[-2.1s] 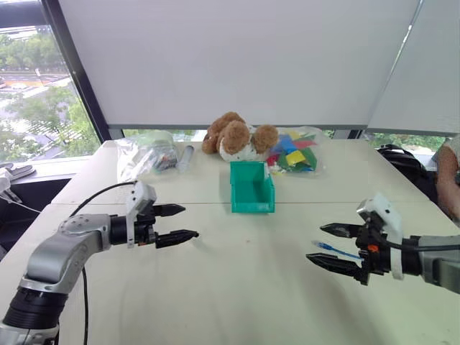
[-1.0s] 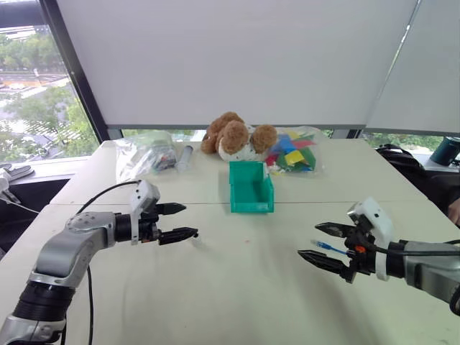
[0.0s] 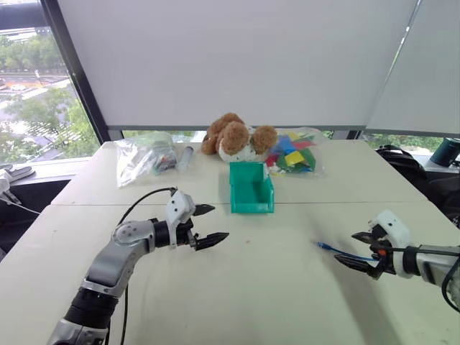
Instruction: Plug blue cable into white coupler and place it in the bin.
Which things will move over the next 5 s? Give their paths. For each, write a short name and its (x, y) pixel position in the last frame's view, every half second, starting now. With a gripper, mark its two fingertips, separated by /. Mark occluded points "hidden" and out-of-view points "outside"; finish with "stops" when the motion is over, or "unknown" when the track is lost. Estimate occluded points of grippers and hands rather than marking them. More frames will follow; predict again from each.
blue network cable: (354, 255) (346, 256) (303, 261) (266, 272) (267, 272) (272, 264) (288, 225) (301, 206) (305, 206) (297, 201) (295, 195)
left gripper: (216, 208)/(230, 234) (218, 207)/(231, 234) (216, 205)/(227, 233) (226, 233)/(226, 269) (229, 250)/(227, 276) (234, 258)/(232, 272) (247, 229)/(246, 235) (255, 215)/(254, 222) (252, 215)/(254, 227) (231, 209)/(240, 236) (188, 213)/(205, 233)
right gripper: (351, 236)/(333, 256) (340, 250)/(336, 260) (291, 255)/(291, 261) (249, 259)/(252, 280) (263, 252)/(259, 281) (273, 247)/(263, 279) (264, 238)/(254, 252) (251, 219)/(249, 222) (247, 211)/(246, 216) (246, 207)/(247, 212) (244, 206)/(243, 211)

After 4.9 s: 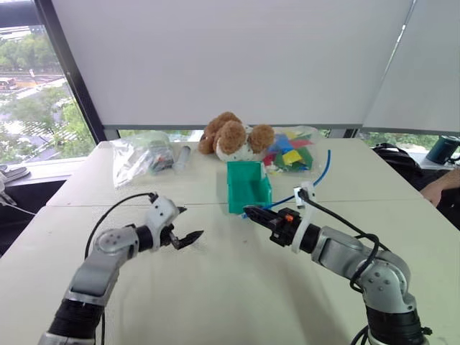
blue network cable: (295, 195) (295, 195) (296, 184) (274, 191) (265, 203) (264, 208) (261, 211) (257, 212) (251, 215) (246, 219) (237, 223)
small white coupler: (194, 239) (194, 239) (216, 245) (250, 261) (253, 260) (253, 260) (253, 261) (250, 263) (246, 265) (244, 269) (242, 275)
left gripper: (188, 209)/(204, 231) (191, 229)/(208, 242) (224, 242)/(230, 250) (262, 262)/(263, 272) (264, 261)/(265, 270) (264, 260)/(266, 270) (264, 261)/(265, 271) (261, 263)/(262, 272) (257, 265)/(259, 275) (255, 267)/(256, 279) (253, 266)/(255, 288)
right gripper: (244, 206)/(244, 211) (243, 207)/(242, 211) (250, 211)/(249, 215) (249, 237)/(249, 243) (246, 244)/(246, 251) (246, 248)/(246, 254) (244, 250)/(245, 257) (241, 253)/(242, 260) (237, 256)/(238, 262) (234, 258)/(235, 265) (232, 264)/(233, 271)

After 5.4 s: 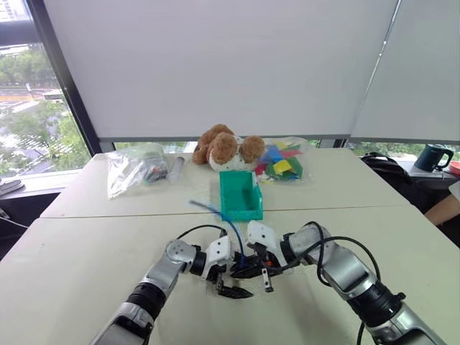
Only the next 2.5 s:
blue network cable: (230, 227) (219, 222) (234, 217) (254, 173) (257, 121) (230, 146)
small white coupler: (241, 280) (237, 273) (247, 274) (249, 239) (250, 183) (246, 179)
left gripper: (252, 265)/(254, 295) (234, 263)/(240, 296) (212, 242)/(218, 270) (210, 240)/(218, 266) (208, 238)/(217, 263) (198, 234)/(210, 257)
right gripper: (230, 269)/(231, 275) (223, 261)/(223, 266) (236, 259)/(236, 265) (243, 222)/(242, 227) (247, 167)/(246, 172) (250, 160)/(242, 173)

